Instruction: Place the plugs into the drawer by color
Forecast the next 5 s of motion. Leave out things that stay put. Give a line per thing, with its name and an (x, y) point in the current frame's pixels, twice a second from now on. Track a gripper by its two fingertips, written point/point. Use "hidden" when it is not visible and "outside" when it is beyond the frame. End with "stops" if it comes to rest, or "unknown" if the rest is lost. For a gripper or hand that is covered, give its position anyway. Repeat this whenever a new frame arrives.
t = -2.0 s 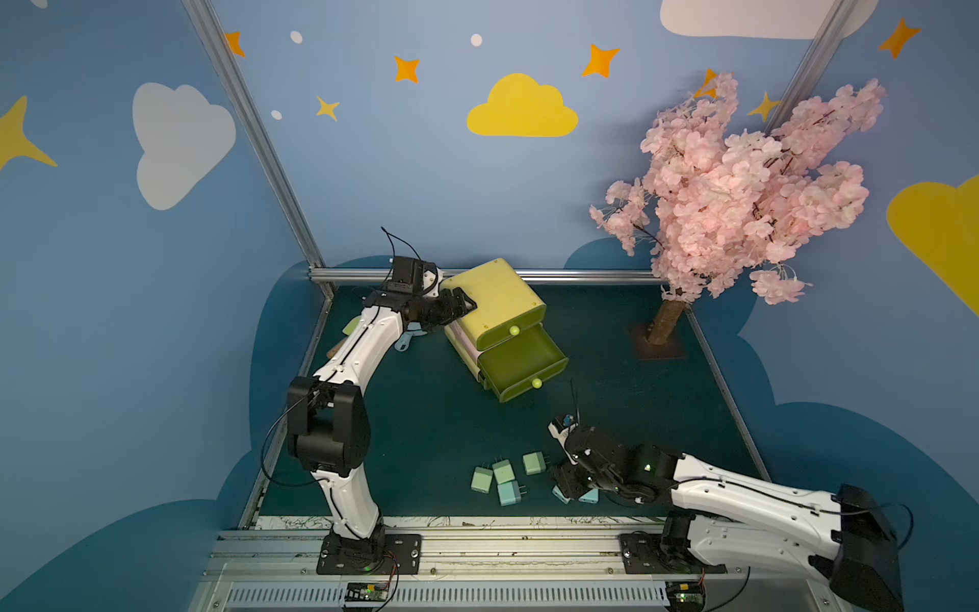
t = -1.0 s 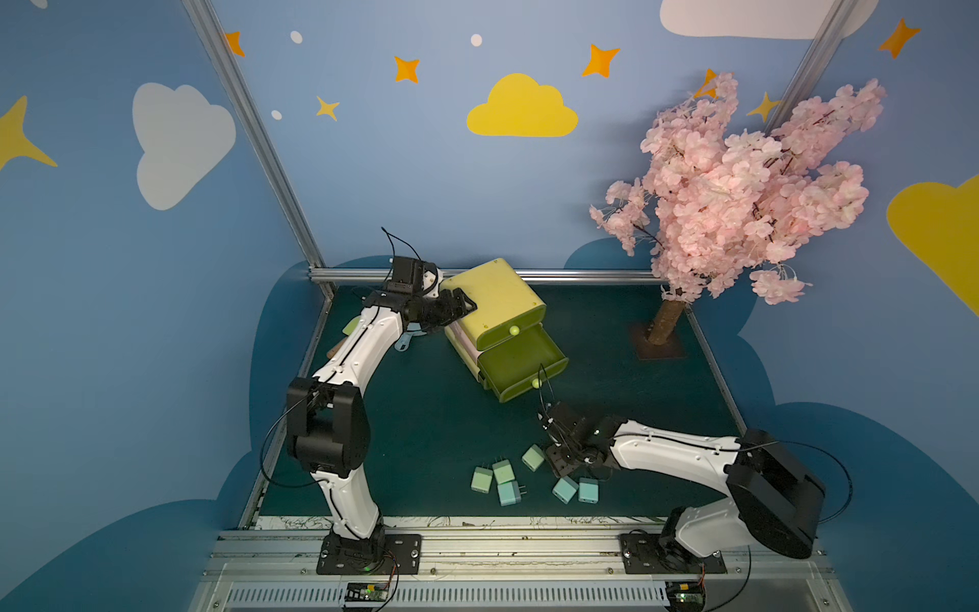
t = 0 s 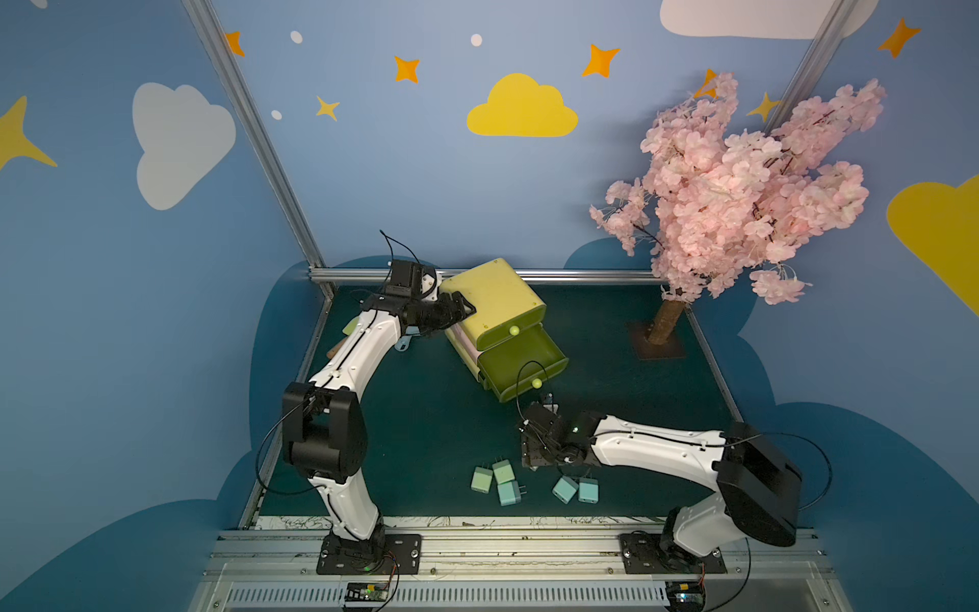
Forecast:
right gripper: (529, 467)/(526, 447) (531, 467)/(528, 448) (532, 467)/(529, 448) (532, 467)/(527, 448) (532, 467)/(524, 448) (534, 463)/(527, 446) (551, 447)/(544, 430) (540, 409)/(531, 391) (516, 381)/(505, 364) (511, 385)/(500, 368) (513, 389)/(501, 372)

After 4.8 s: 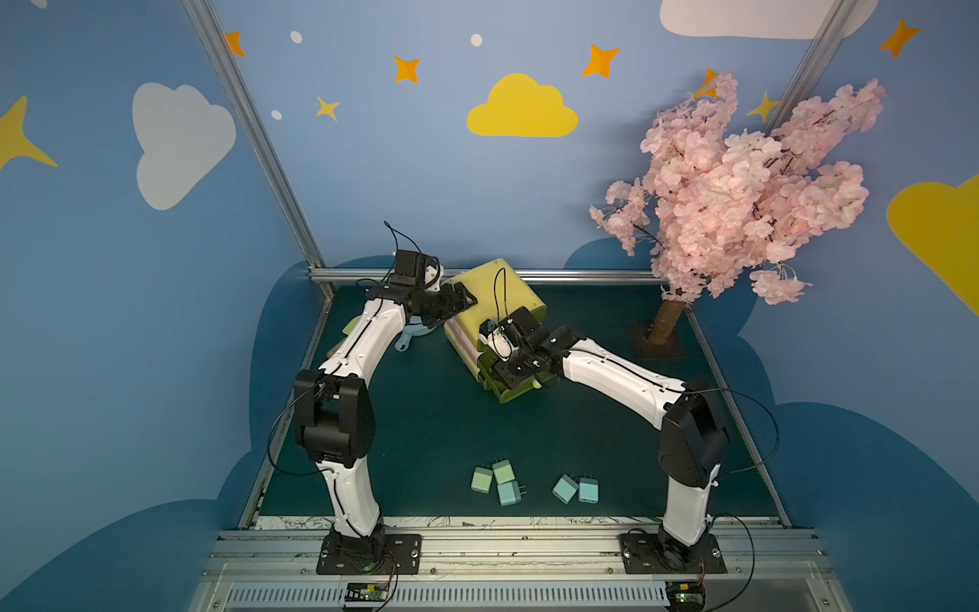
right gripper: (511, 386)/(500, 369) (516, 394)/(503, 376) (514, 476)/(496, 459) (502, 518)/(480, 507) (497, 487)/(476, 475) (479, 476)/(461, 459) (479, 474)/(464, 457) (489, 449)/(476, 431) (523, 383)/(512, 365) stops

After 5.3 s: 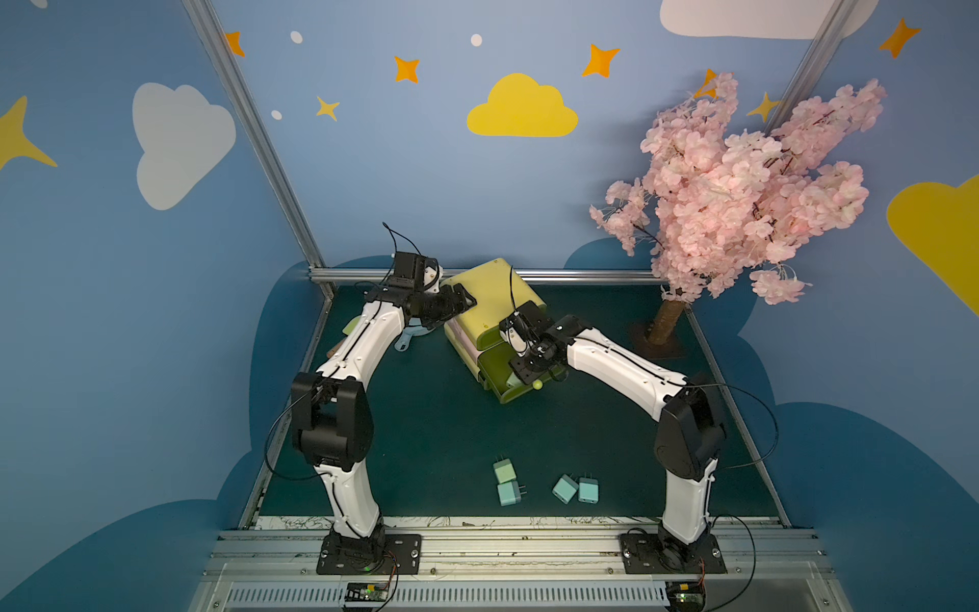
green plug: (505, 471) (505, 471) (505, 471) hidden hidden hidden (543, 361) (546, 363) (546, 363) (537, 353) hidden
green drawer with knob: (522, 363) (522, 363) (522, 363) (522, 363) (522, 363) (522, 363) (522, 363) (522, 363) (522, 363) (512, 352) (499, 334)
right gripper: (528, 382)/(516, 364) (532, 399)/(518, 379) (520, 482)/(505, 462) (510, 484)/(497, 468) (535, 430)/(524, 413) (550, 379)/(540, 361) (548, 368)/(537, 351) (556, 374)/(544, 356) (558, 425)/(551, 409) (545, 402)/(537, 386) (516, 375)/(506, 358)

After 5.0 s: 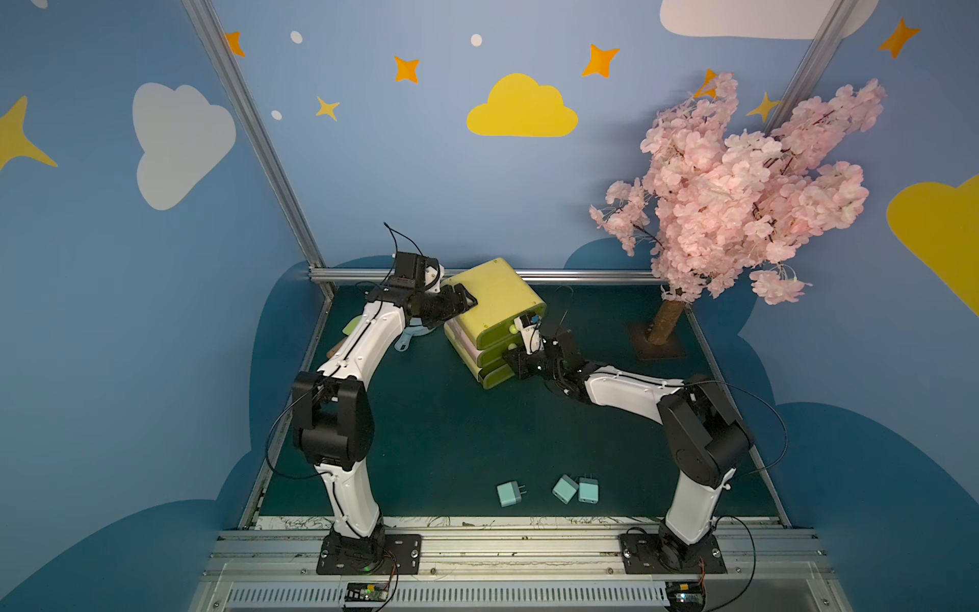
right gripper: (516, 375)/(506, 358) (526, 387)/(517, 372) (523, 375)/(517, 364) (521, 368)/(516, 360) (519, 373)/(515, 366) (518, 383)/(514, 376) (517, 393)/(512, 386) (509, 383)/(506, 374) (500, 372)/(500, 362) stops

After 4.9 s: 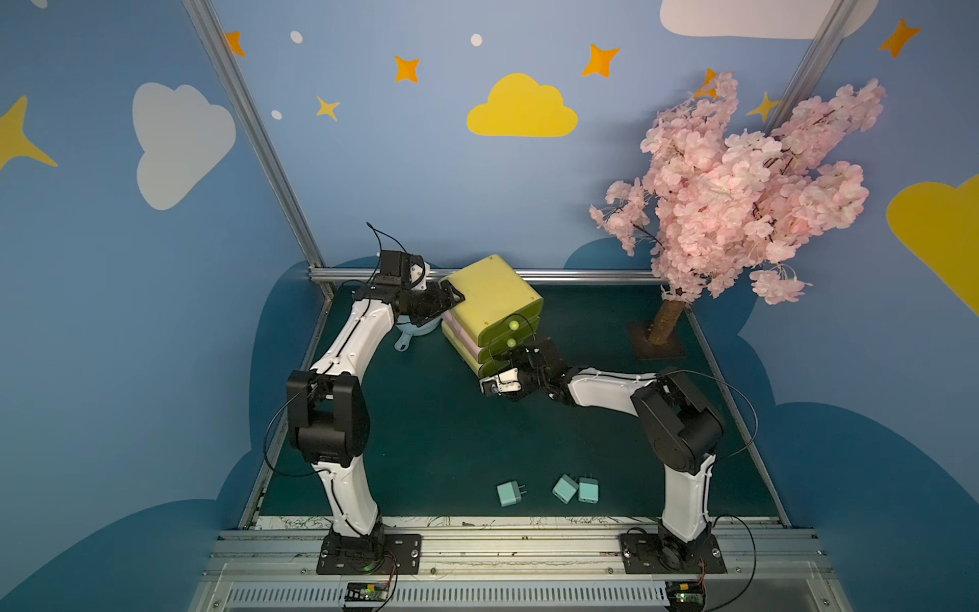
green drawer with knob: (493, 340) (493, 340) (493, 340) (493, 340) (493, 340) (493, 340) (493, 340) (493, 340) (495, 342) (500, 350) (511, 364)
right gripper: (494, 367)/(494, 356) (506, 376)/(505, 367) (516, 377)/(513, 366) (527, 376)/(525, 364) (535, 369)/(535, 358) (517, 367)/(522, 358) (512, 364)/(519, 355) (509, 361)/(514, 356) (510, 362)/(515, 358) (516, 369)/(520, 364) (524, 384)/(529, 380)

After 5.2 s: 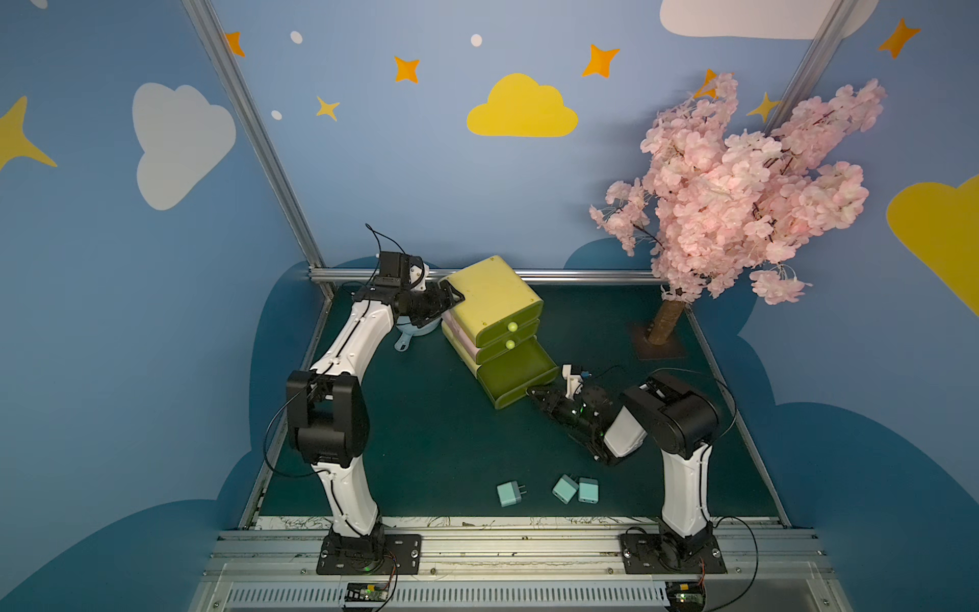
left gripper: (465, 298)/(456, 286) (465, 298)/(456, 286) (460, 297)/(451, 283) (470, 285)/(463, 271) (482, 292)/(474, 277) (497, 291)/(489, 275) (499, 295)/(491, 280) (496, 301)/(488, 286) stops
right gripper: (528, 392)/(532, 387) (535, 404)/(541, 395) (560, 361)/(558, 338) (537, 294)/(538, 280) (523, 303)/(525, 292) (531, 318)/(534, 309) (560, 353)/(561, 344) (545, 404)/(546, 396) (537, 428)/(534, 420) (532, 454)/(525, 445) (529, 522)/(509, 508)

